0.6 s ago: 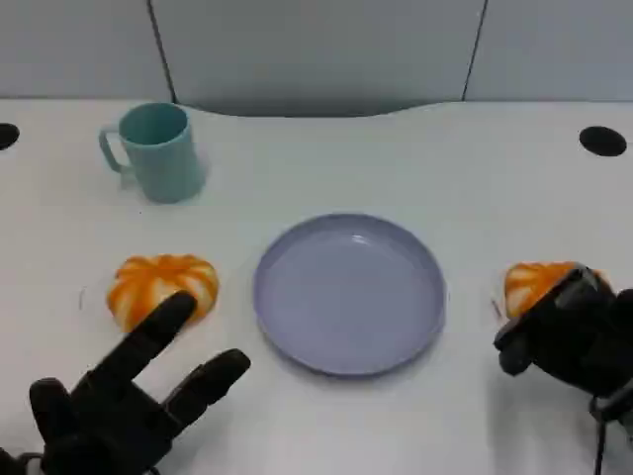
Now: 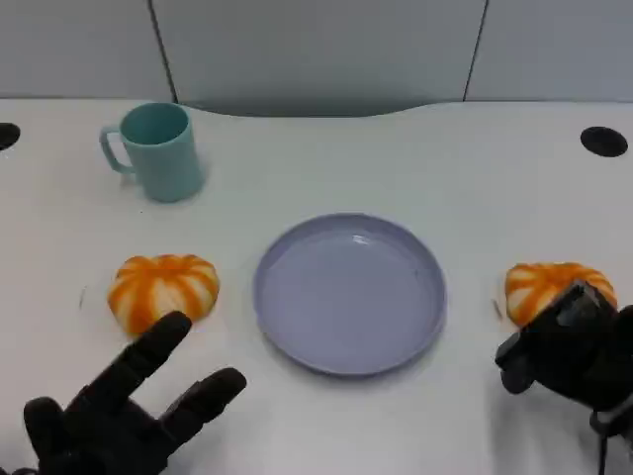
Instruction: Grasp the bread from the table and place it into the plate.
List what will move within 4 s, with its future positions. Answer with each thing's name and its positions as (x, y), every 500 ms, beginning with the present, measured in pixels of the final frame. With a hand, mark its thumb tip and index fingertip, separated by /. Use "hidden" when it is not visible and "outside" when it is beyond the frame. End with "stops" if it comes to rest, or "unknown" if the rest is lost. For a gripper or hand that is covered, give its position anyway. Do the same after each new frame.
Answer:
orange striped ring bread: (163, 292) (163, 292) (163, 292) (163, 292) (164, 291) (191, 277) (257, 246) (322, 215) (325, 214)
left black robot hand: (42, 406)/(181, 319) (95, 354)/(186, 249) (148, 301)/(190, 179) (171, 282)/(178, 171) (164, 307)/(161, 238) (193, 313)/(194, 250) (245, 300)/(255, 221) (297, 287)/(316, 193) (201, 286)/(270, 200)
right black robot hand: (628, 313)/(582, 288) (625, 307)/(578, 284) (623, 302)/(574, 280) (622, 310)/(574, 288) (622, 331)/(575, 306) (616, 332)/(569, 304) (603, 322)/(559, 288) (590, 311)/(548, 272) (581, 311)/(535, 282)

